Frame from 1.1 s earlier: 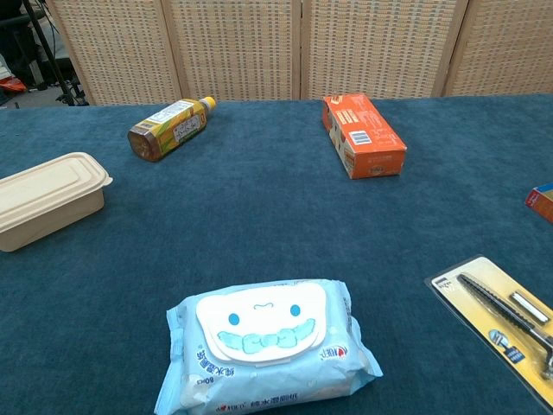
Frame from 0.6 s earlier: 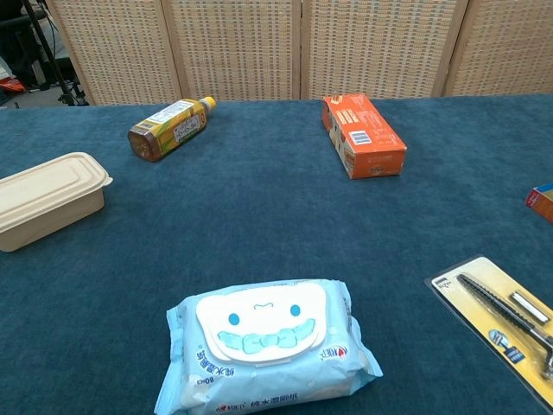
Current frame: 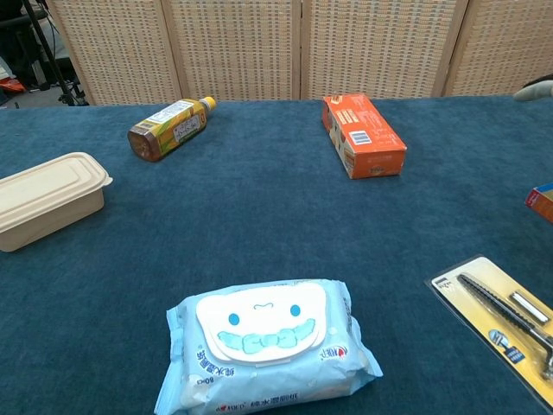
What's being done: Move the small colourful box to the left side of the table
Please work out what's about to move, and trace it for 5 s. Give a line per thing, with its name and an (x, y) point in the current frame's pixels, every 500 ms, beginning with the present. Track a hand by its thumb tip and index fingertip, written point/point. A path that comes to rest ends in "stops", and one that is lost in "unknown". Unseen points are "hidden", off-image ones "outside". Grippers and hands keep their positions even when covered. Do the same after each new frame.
small colourful box: (544, 203) (545, 203) (548, 202) (526, 178) (491, 138) (372, 141) (311, 209) (296, 235) stops
left robot hand: outside outside outside outside outside outside outside outside outside (200, 248)/(274, 164) (264, 263)/(331, 188)
right robot hand: (551, 177)/(515, 97) (549, 220)/(506, 135) outside outside (478, 151)/(446, 84) (362, 166)/(321, 100) (322, 197)/(290, 113) (395, 108)/(389, 0) outside outside outside

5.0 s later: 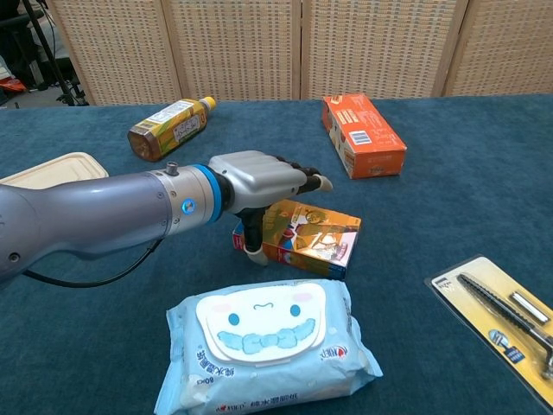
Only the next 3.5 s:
small colourful box: (296, 235) (288, 231) (133, 82) (12, 96) (12, 142) (14, 158) (13, 161) (13, 164)
left robot hand: (264, 263)/(331, 188) (265, 256)/(312, 199) (118, 112)/(153, 47) outside outside outside outside outside

